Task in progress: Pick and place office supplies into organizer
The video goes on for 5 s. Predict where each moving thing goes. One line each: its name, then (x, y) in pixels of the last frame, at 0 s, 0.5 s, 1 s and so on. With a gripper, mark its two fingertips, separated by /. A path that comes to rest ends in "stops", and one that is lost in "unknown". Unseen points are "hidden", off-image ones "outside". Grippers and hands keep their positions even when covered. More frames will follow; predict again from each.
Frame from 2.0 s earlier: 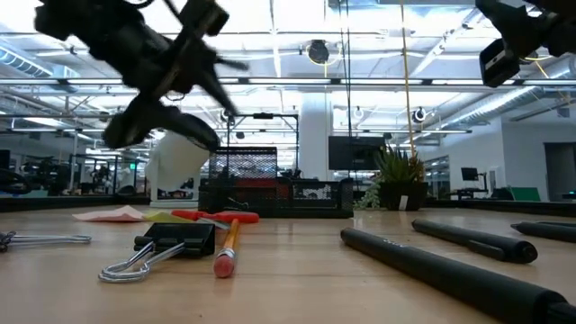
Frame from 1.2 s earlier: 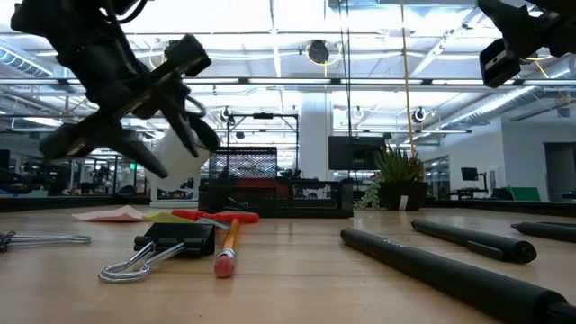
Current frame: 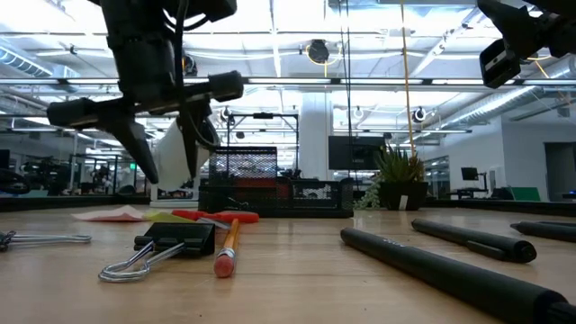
red-handled scissors: (214, 218) (214, 218) (216, 218) (210, 210) (212, 193) (223, 102) (228, 90) (234, 90) (243, 108) (241, 131) (253, 151)
yellow eraser: (168, 219) (168, 219) (168, 219) (164, 229) (159, 230) stops
robot's left gripper: (159, 186)/(194, 178) (159, 208)/(194, 201) (159, 223)/(193, 218) (180, 218)/(182, 218) (198, 190)/(200, 189) (221, 89)/(223, 89) (216, 61)/(217, 61) (214, 58)/(215, 58) (225, 89)/(228, 89) (227, 94)/(235, 94) (230, 76)/(249, 73)

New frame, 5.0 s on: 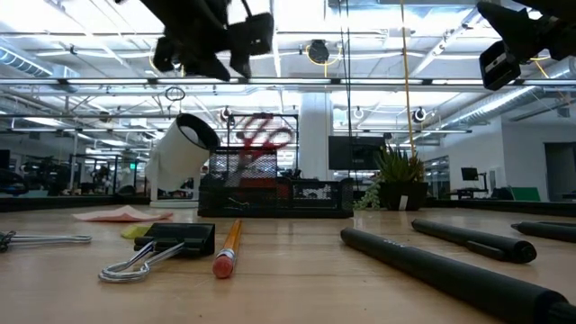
red-handled scissors: (253, 151) (268, 153) stops
black binder clip: (16, 239) (16, 239) (16, 239) (16, 239) (16, 239) (20, 233) (24, 226) (51, 230) (68, 235) stops
robot's left gripper: (230, 76)/(249, 73) (222, 79)/(237, 73) (145, 108)/(159, 96) (45, 171)/(68, 139) outside (7, 184)/outside outside (18, 233)/(7, 227) (61, 192)/(81, 175) (81, 230)/(116, 221) (97, 231)/(136, 223)

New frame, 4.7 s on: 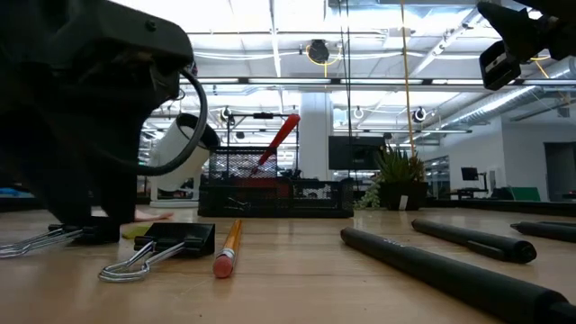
black binder clip: (68, 235) (66, 234) (76, 227) (132, 194) (187, 162) (223, 170) (236, 176) (239, 193) stops
robot's left gripper: (93, 227)/(131, 218) (94, 233)/(133, 225) (90, 233)/(114, 228) (112, 208)/(134, 203) (189, 169)/(209, 163) (224, 171)/(242, 168) (234, 177)/(251, 174) (233, 178)/(266, 169) (226, 176)/(264, 165) (189, 172)/(241, 150) (160, 165)/(230, 134)

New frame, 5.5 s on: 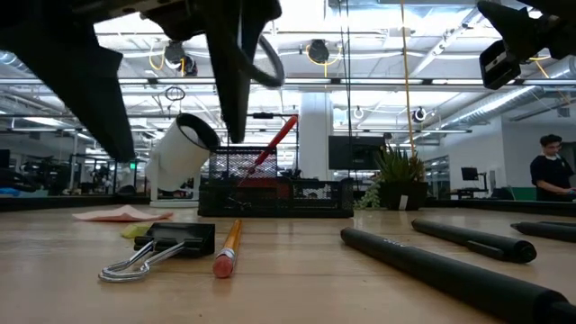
black binder clip: (162, 248) (162, 248) (162, 248) (162, 248) (162, 248) (148, 248) (145, 248) (145, 248) (140, 248) (129, 246) (152, 230)
yellow pencil: (229, 247) (229, 247) (229, 247) (233, 246) (250, 246) stops
robot's left gripper: (132, 157)/(229, 139) (101, 182)/(207, 170) (108, 207)/(212, 199) (122, 215)/(220, 211) (121, 227)/(211, 227) (129, 248)/(209, 247) (121, 253)/(205, 252) (92, 267)/(194, 262) (104, 265)/(190, 260) (121, 259)/(180, 257) (142, 232)/(191, 231)

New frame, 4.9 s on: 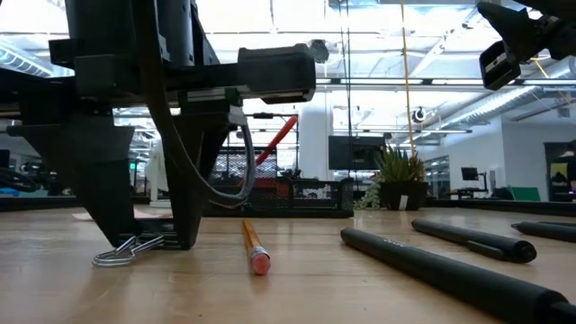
black binder clip: (142, 240) (190, 186) (212, 120) (233, 123) (236, 158) (230, 178) (233, 181) stops
robot's left gripper: (138, 243)/(189, 242) (174, 191)/(214, 190) (198, 125)/(226, 125) (219, 127)/(242, 128) (223, 162)/(243, 159) (219, 183)/(239, 179) (226, 183)/(251, 177) (222, 177)/(264, 164) (194, 140)/(237, 120) (156, 143)/(190, 122) (141, 204)/(175, 195)

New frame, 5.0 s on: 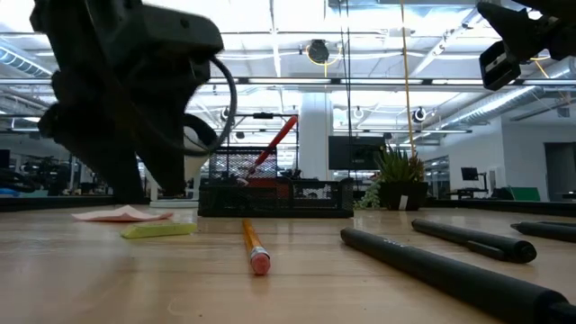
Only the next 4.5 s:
yellow eraser: (159, 230) (159, 230) (159, 230) (159, 230) (157, 230) (162, 223) (188, 188) (221, 166) (224, 166) (229, 161)
robot's left gripper: (141, 204)/(175, 195) (149, 213)/(179, 210) (151, 231)/(182, 233) (158, 232)/(179, 233) (163, 232)/(176, 232) (170, 223)/(182, 223) (197, 186)/(209, 184) (226, 169)/(236, 167) (230, 166)/(236, 166) (237, 162)/(241, 162)

